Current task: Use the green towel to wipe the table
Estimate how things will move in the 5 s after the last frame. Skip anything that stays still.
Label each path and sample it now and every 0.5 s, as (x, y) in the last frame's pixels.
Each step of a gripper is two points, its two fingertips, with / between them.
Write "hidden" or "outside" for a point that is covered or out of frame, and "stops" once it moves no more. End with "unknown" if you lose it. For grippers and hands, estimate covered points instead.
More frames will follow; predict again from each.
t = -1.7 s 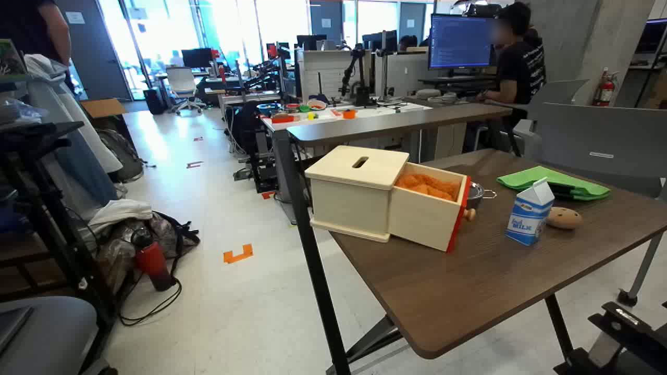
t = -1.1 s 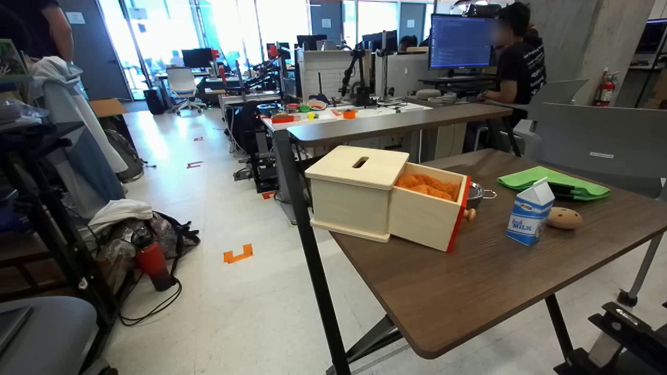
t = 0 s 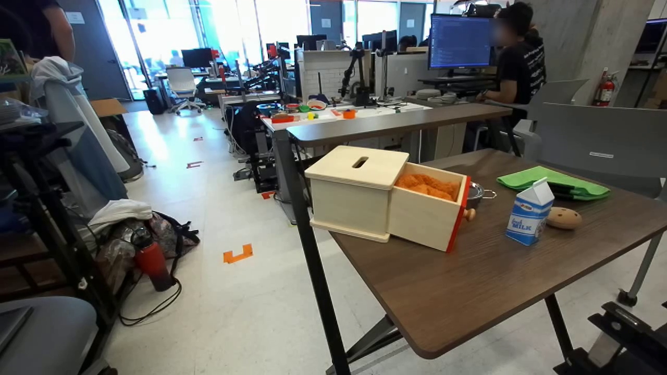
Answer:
green towel with black markings: (552, 183) (552, 183) (552, 183) (552, 183) (552, 183) (552, 183) (545, 182) (529, 176) (514, 171) (504, 169) (511, 171)
gripper: outside outside/(652, 164) (610, 157)/(582, 174) (607, 157)/(579, 174) (595, 158)/(565, 171) (589, 173)/(559, 185) (575, 180)/(547, 193) (557, 172)/(529, 184) (532, 167)/(505, 178) (526, 170)/(499, 181) (532, 173)/(507, 183)

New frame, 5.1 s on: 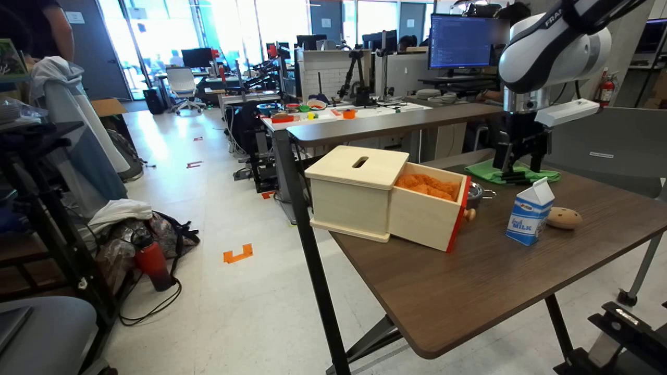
green towel with black markings: (512, 172) (533, 180) (536, 181) (538, 181) (524, 177) (496, 169) (512, 173) (532, 178) (556, 185) (599, 198) (602, 199)
gripper: (534, 173)/(510, 184) (557, 182)/(535, 193) (595, 192)/(578, 205) (579, 185)/(559, 198) (541, 175)/(517, 186) (515, 168)/(490, 178) (510, 167)/(486, 177) (525, 172)/(503, 184) (573, 186)/(557, 200) (620, 194)/(607, 212) (622, 156)/(604, 174)

